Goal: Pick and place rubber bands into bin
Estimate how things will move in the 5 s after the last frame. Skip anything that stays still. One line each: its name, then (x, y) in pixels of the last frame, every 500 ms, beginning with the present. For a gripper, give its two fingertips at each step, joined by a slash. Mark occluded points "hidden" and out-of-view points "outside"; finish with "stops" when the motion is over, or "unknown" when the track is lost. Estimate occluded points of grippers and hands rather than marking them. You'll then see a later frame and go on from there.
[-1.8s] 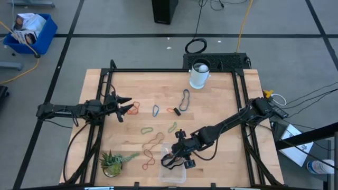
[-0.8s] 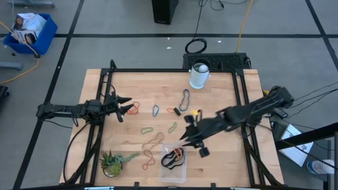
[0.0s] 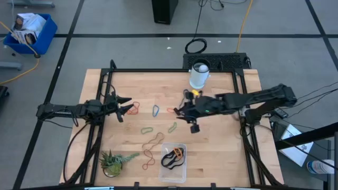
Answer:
green rubber band: (172, 127) (172, 127) (172, 128) (173, 128) (173, 128) (173, 128) (173, 128) (173, 129) (173, 129) hidden (168, 113)
robot's right gripper: (177, 117)/(176, 112) (175, 128)/(174, 124) (175, 128)/(175, 125) (175, 130)/(175, 124) (176, 130)/(174, 122) (174, 127)/(173, 120) (174, 127)/(173, 120) (175, 130)/(173, 124) (176, 129)/(175, 126) (173, 127)/(173, 127) (169, 115)/(169, 115)

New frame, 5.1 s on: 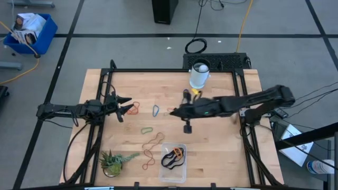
green rubber band: (168, 113) (180, 132) (178, 142) (177, 152) (177, 155) stops
robot's right gripper: (171, 113)/(171, 113) (180, 133)/(180, 133) (173, 148)/(173, 148) (177, 153)/(177, 153) (177, 153)/(177, 152) (178, 153)/(177, 149) (184, 134)/(182, 129) (182, 110)/(183, 105) (176, 107)/(178, 102) (176, 110)/(179, 101) (178, 108)/(182, 101)

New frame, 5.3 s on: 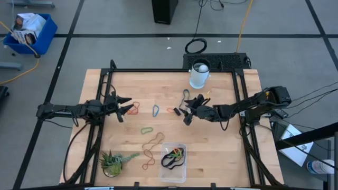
short wide black rubber band: (177, 111) (177, 111) (177, 111) (177, 112) (178, 113) (181, 106) (184, 101) (181, 114) (172, 146) (171, 159) (171, 159)
robot's right gripper: (179, 108)/(184, 101) (176, 112)/(181, 106) (175, 117)/(179, 110) (176, 116)/(179, 112) (177, 114)/(178, 114) (175, 107)/(175, 107) (187, 94)/(187, 94) (177, 114)/(177, 114) (173, 147)/(173, 147) (176, 153)/(176, 153) (176, 153)/(176, 153)

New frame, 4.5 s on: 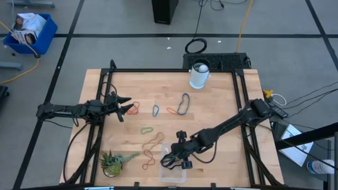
robot's left gripper: (132, 99)/(134, 104) (132, 99)/(134, 104) (132, 99)/(134, 104) (132, 99)/(134, 104) (132, 99)/(134, 104) (132, 100)/(134, 105) (130, 98)/(131, 105) (143, 115)/(142, 123) (144, 134)/(143, 142) (146, 139)/(146, 146) (145, 140)/(146, 147)
robot's right gripper: (176, 153)/(176, 153) (176, 153)/(176, 153) (176, 155)/(176, 151) (176, 149)/(175, 143) (189, 124)/(188, 117) (198, 123)/(197, 117) (202, 120)/(201, 115) stops

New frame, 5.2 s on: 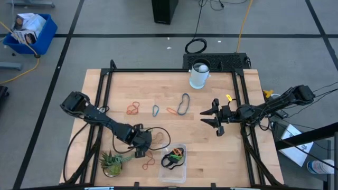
long tan rubber band: (153, 141) (153, 141) (151, 136) (149, 130) (156, 136) (165, 147) (170, 152) (174, 157) stops
robot's left gripper: (145, 140)/(146, 146) (147, 143)/(147, 143) (151, 143)/(151, 143) (150, 124)/(150, 124) (150, 127)/(150, 127) (167, 145)/(167, 145) (176, 153)/(176, 153) (173, 156)/(173, 156) (168, 150)/(168, 151) (173, 147)/(173, 150) (173, 143)/(174, 153)

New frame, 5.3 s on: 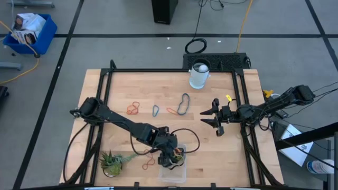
thin red rubber band: (148, 159) (148, 159) (148, 159) (148, 159) (148, 159) (148, 159) (148, 159) (148, 160) (150, 159) (154, 150) (160, 138)
robot's left gripper: (172, 143)/(172, 154) (157, 132)/(155, 145) (152, 128)/(148, 140) (148, 129)/(143, 141) (150, 139)/(146, 149) (153, 149)/(149, 158) (152, 155)/(150, 158) (151, 156)/(150, 157) (153, 157)/(153, 157) (156, 147)/(156, 147) (158, 128)/(158, 128)

